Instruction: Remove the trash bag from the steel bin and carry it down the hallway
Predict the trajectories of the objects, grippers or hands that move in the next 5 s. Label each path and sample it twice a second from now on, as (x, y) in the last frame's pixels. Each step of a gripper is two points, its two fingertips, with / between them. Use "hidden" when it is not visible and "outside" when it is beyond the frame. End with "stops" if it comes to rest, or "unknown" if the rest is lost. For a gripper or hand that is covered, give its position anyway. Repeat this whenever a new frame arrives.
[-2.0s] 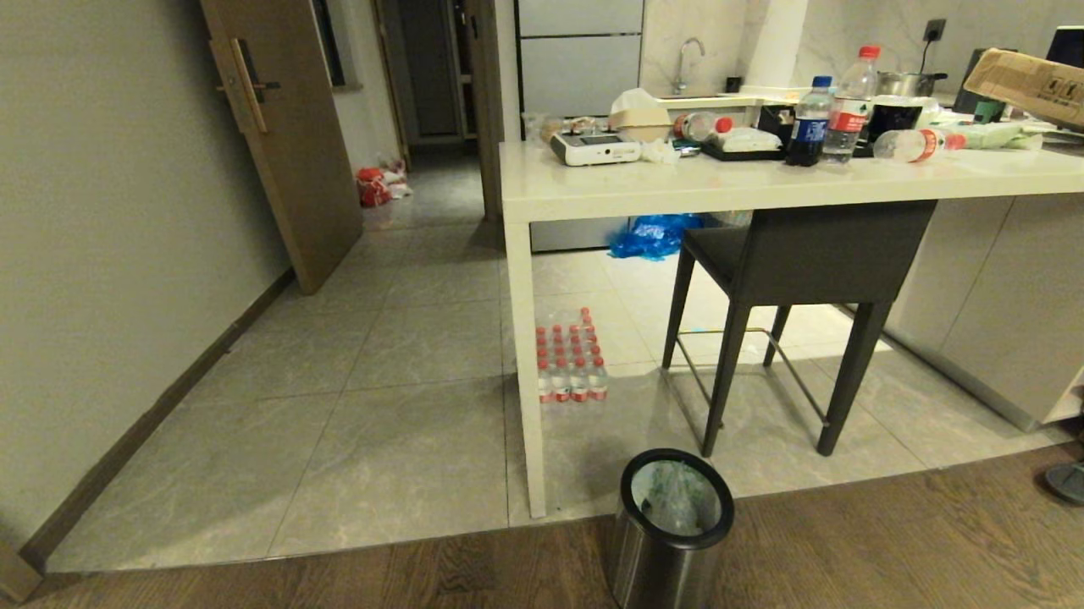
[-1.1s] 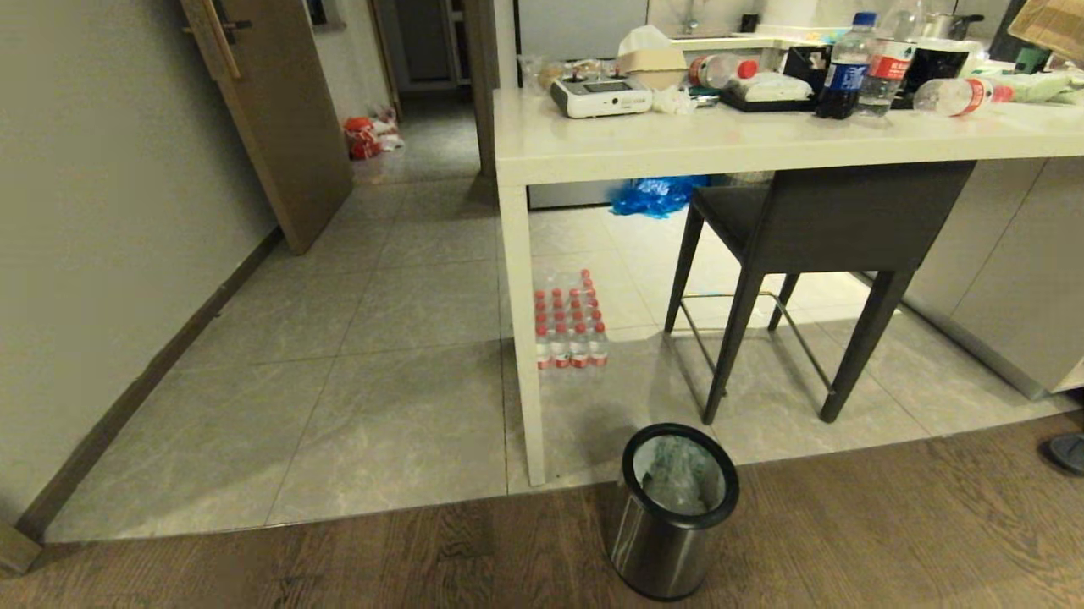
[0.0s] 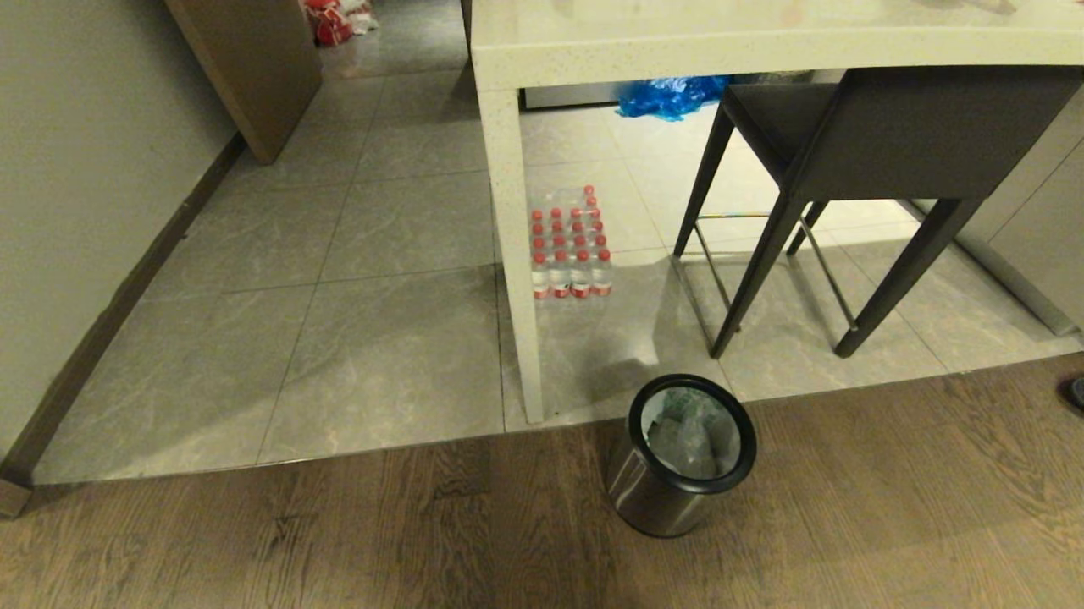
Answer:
steel bin outer shell with black rim: (681, 455) (683, 447) (685, 440) (687, 439) (688, 442) (689, 445) (689, 447) (689, 447) (689, 447) (689, 447) (693, 437)
robot's right gripper: outside outside outside outside outside outside (890, 382)/(926, 388) (781, 409)/(837, 417) (740, 431)/(800, 440) (731, 436)/(776, 442) (753, 430)/(765, 431)

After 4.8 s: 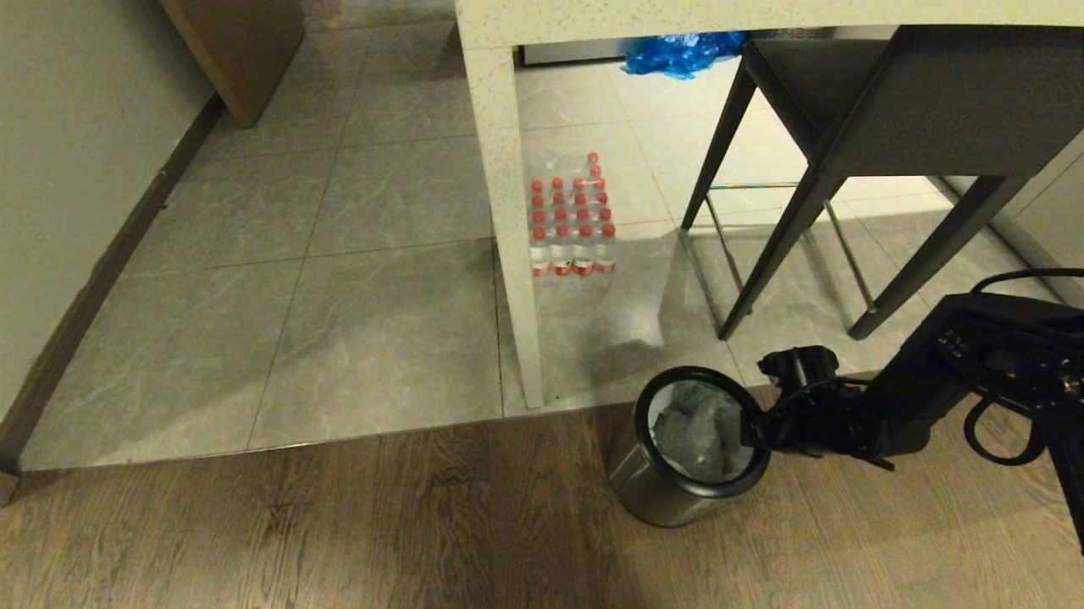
steel bin outer shell with black rim: (689, 447) (699, 423) (792, 386) (891, 349) (937, 344) (915, 369) (860, 399) (847, 429) (855, 443) stops
robot's right gripper: (746, 436)/(764, 438) (759, 402)/(771, 403) (806, 336)/(821, 338) (1019, 308)/(1042, 312) (1082, 309)/outside (999, 344)/(1018, 349) (925, 389)/(939, 395) (890, 409)/(933, 425) (915, 392)/(965, 408) (812, 396)/(814, 397) (756, 443)/(775, 447)

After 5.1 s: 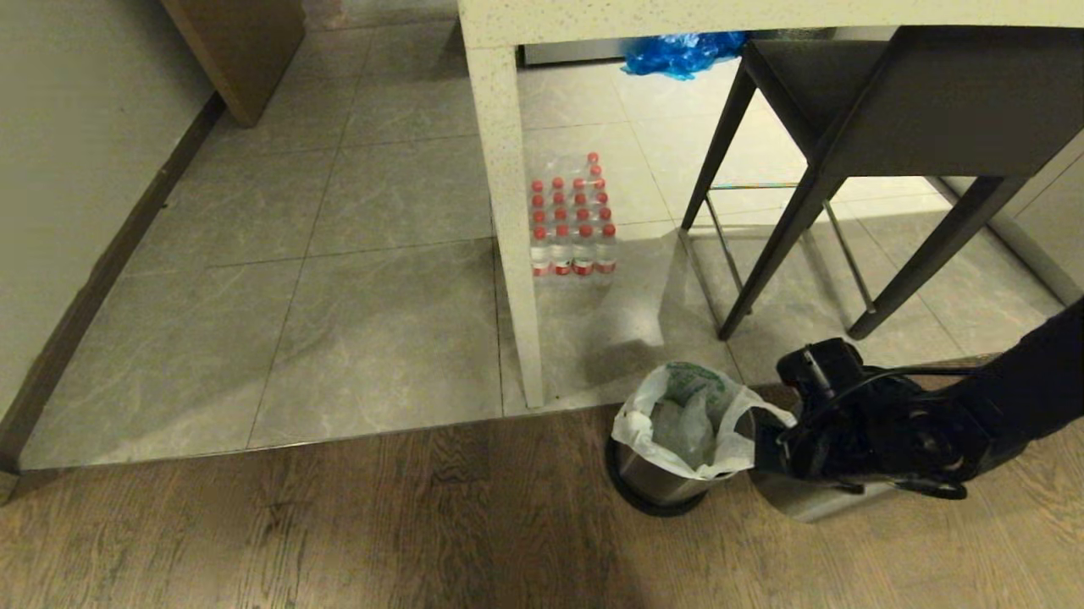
white plastic trash bag with green print: (696, 428) (693, 428) (687, 428) (679, 427) (672, 426) (671, 426) (674, 426) (675, 426) (687, 413) (726, 395) (712, 405)
robot's right gripper: (759, 462)/(793, 469) (748, 466)/(808, 483) (712, 427)/(773, 449) (690, 412)/(749, 434) (662, 397)/(719, 418) (657, 398)/(714, 418) (691, 428)/(755, 446) (700, 432)/(730, 440) (735, 402)/(736, 403) (814, 385)/(816, 386) (788, 426)/(790, 426)

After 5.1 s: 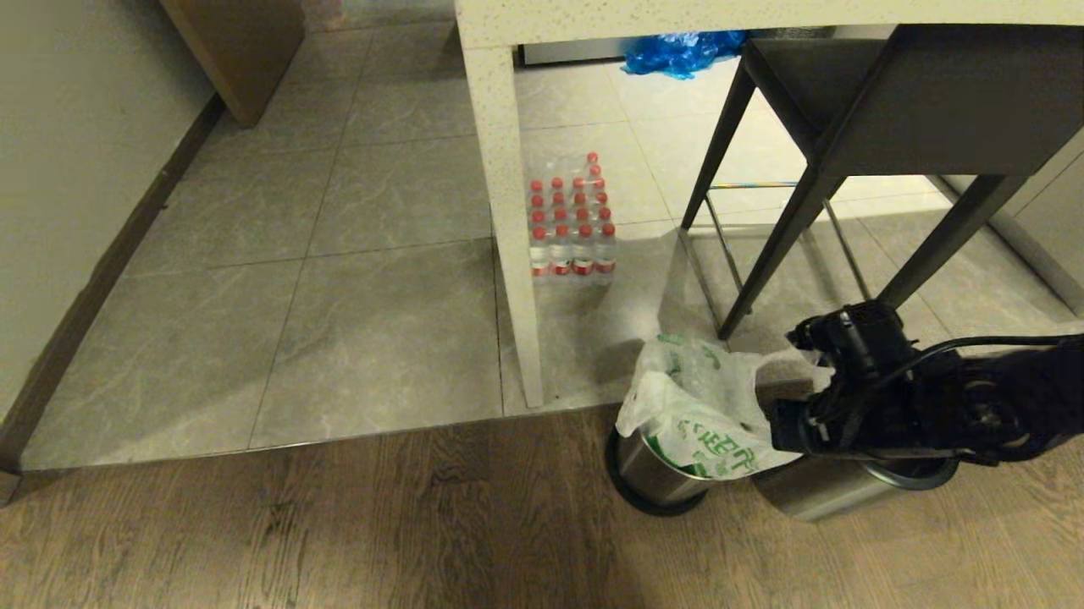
white plastic trash bag with green print: (708, 408) (686, 416) (683, 422) (681, 425) (681, 425) (685, 425) (686, 425) (681, 426) stops
robot's right gripper: (781, 435)/(783, 436) (738, 462)/(740, 462) (700, 464)/(742, 461) (689, 457)/(750, 455) (681, 464)/(747, 461) (709, 470)/(785, 468) (713, 469)/(788, 481) (681, 430)/(749, 442) (655, 414)/(718, 426) (635, 397)/(693, 411) (631, 400)/(690, 408)

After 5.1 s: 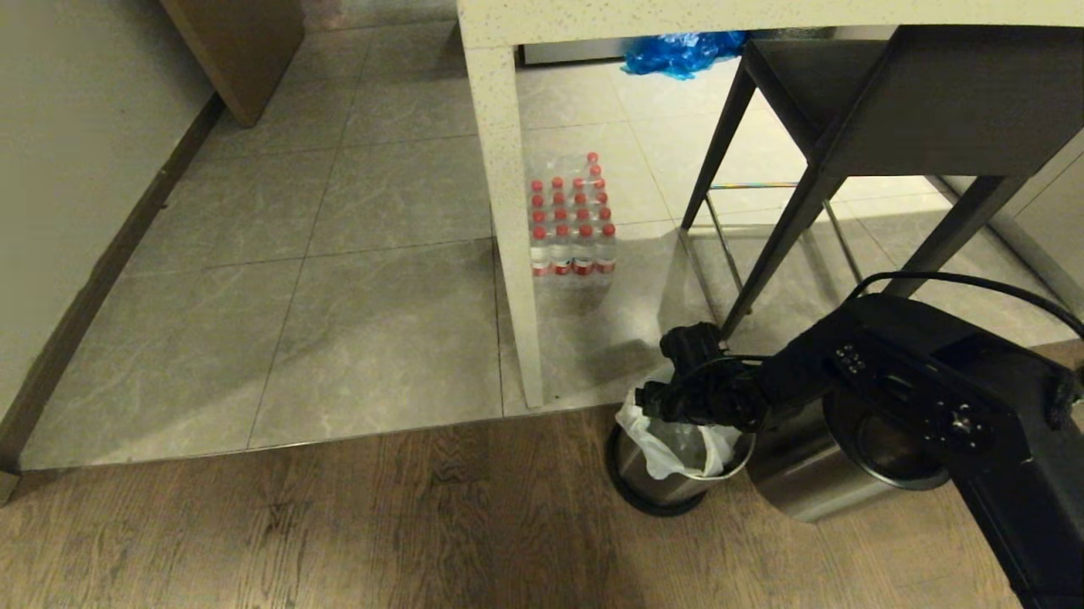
white plastic trash bag with green print: (677, 428) (677, 428) (691, 434) (701, 435) (711, 428) (748, 431) (715, 437) (698, 438) (732, 417) (809, 446) (903, 513)
steel inner bin with black base: (677, 445) (679, 445) (698, 446) (709, 448) (718, 445) (755, 451) (714, 462) (698, 462) stops
robot's right gripper: (632, 402)/(691, 409) (638, 411)/(693, 416) (665, 412)/(674, 412) (675, 410)/(677, 410) (691, 402)/(693, 401) (728, 416)/(730, 415) (716, 415)/(717, 415) (695, 422)/(696, 421) (727, 386)/(729, 386) (846, 336)/(848, 336) (1051, 474)/(1054, 475)

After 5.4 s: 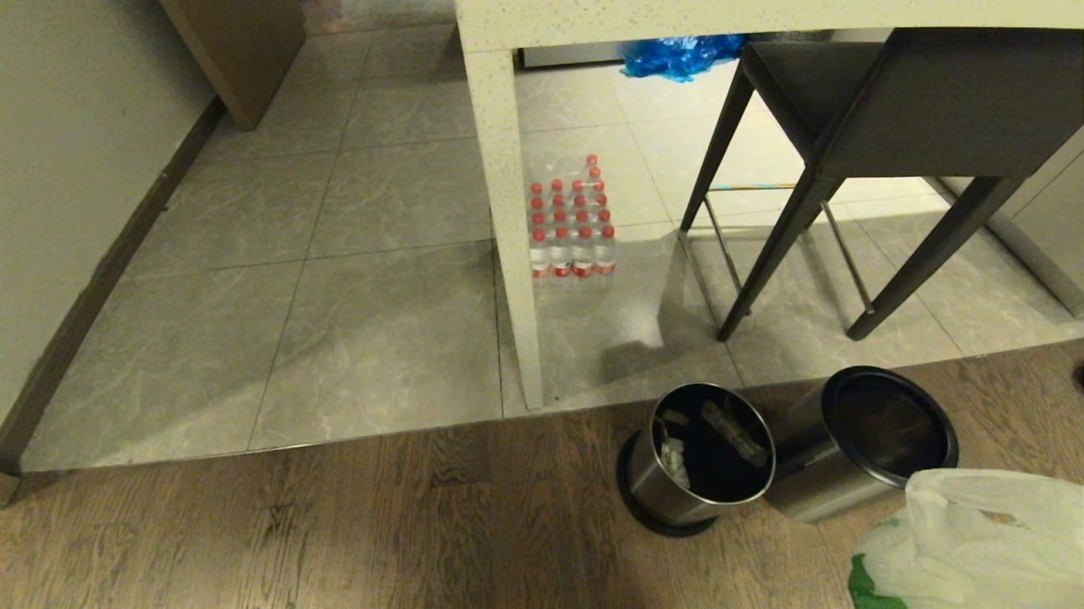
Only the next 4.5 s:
steel bin outer shell with black rim: (855, 443) (855, 443) (855, 443) (854, 446) (847, 459) (841, 475) (834, 498) (828, 521) (823, 529) (845, 528)
white plastic trash bag with green print: (979, 567) (982, 554) (969, 557) (980, 555) (977, 558) (975, 562) (978, 571) (981, 581) (982, 584) (999, 584)
steel inner bin with black base: (698, 460) (698, 460) (698, 460) (697, 463) (694, 475) (691, 490) (688, 511) (685, 532) (687, 540) (711, 540)

